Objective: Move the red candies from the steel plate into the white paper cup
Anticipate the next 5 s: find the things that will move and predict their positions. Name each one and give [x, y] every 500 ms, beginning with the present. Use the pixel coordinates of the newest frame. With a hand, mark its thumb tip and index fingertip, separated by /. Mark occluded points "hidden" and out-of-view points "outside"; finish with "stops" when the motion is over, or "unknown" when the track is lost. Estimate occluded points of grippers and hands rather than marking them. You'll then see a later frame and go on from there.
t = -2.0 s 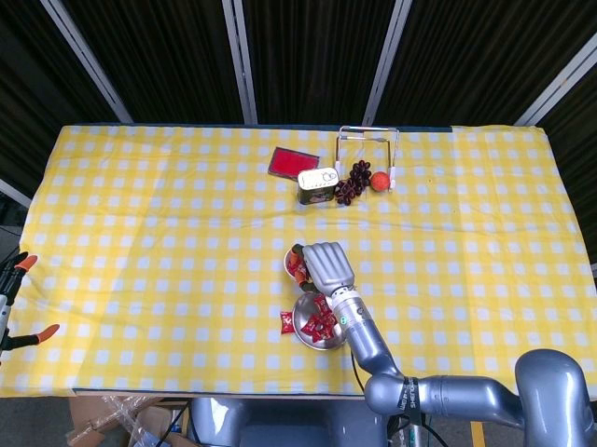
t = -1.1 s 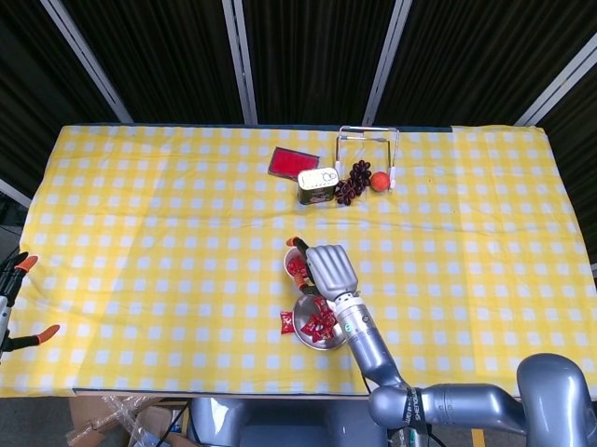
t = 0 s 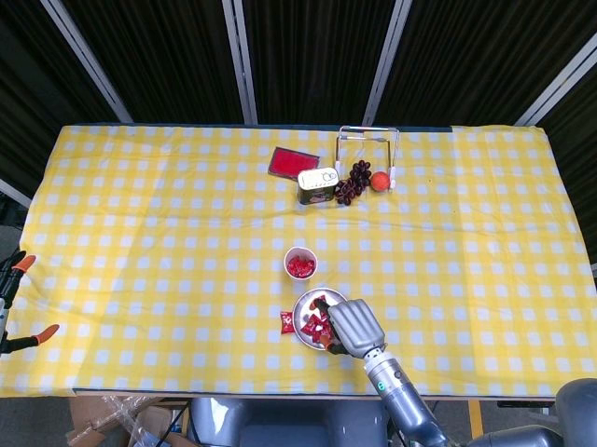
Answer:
red wrapped candy: [287, 322] [287, 322] [287, 322] [287, 322] [287, 322] [286, 332] [285, 333] [284, 324] [292, 292] [306, 268] [307, 261]
left robot hand: [58, 325]/[35, 256] [51, 332]/[24, 263] stops
right robot hand: [323, 337]/[311, 308] [313, 351]/[301, 318] [298, 345]/[286, 313] [290, 341]/[281, 312] [289, 338]/[282, 312] [290, 337]/[286, 325] [288, 338]/[284, 328] [286, 329]/[283, 319] [294, 298]/[291, 288] [307, 274]/[304, 261] [310, 269]/[304, 238]

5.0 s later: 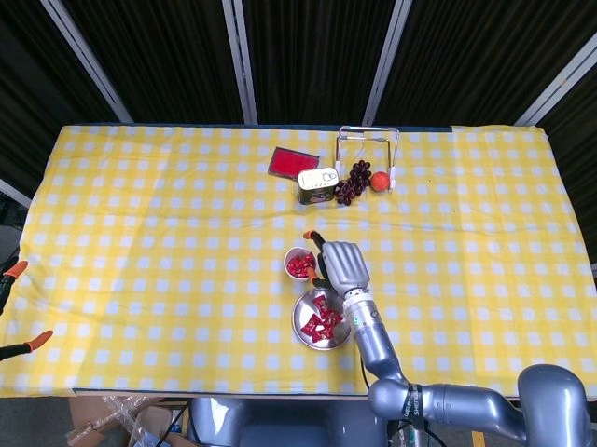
red wrapped candy: [311, 325] [311, 325] [311, 325] [311, 325] [311, 325] [310, 326] [310, 327] [313, 325] [311, 316] [311, 283] [306, 265]
red wrapped candy: [322, 334] [322, 334] [322, 334] [322, 334] [322, 334] [322, 334] [321, 334] [321, 331] [319, 323] [317, 292] [313, 273]
right robot hand: [310, 268]/[304, 237] [324, 276]/[317, 242] [333, 331]/[323, 306] [325, 350]/[316, 326] [322, 346]/[314, 321] [321, 342]/[314, 318] [323, 340]/[320, 323] [323, 337]/[322, 325] [322, 330]/[320, 316] [318, 297]/[318, 285] [314, 278]/[314, 267]

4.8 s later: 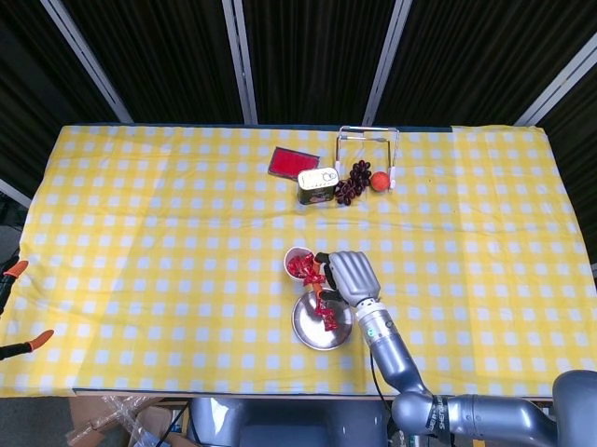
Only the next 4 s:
red wrapped candy: [309, 270] [303, 259] [303, 262] [297, 258] stops
red wrapped candy: [314, 278] [311, 266] [309, 268] [307, 264] stops
right robot hand: [315, 284]/[315, 272] [312, 272]/[312, 261] [311, 274]/[311, 264] [308, 270]/[304, 259] [301, 273]/[296, 260] [298, 267]/[290, 235] [310, 269]/[305, 219] [343, 278]/[337, 224] [452, 332]/[450, 269]

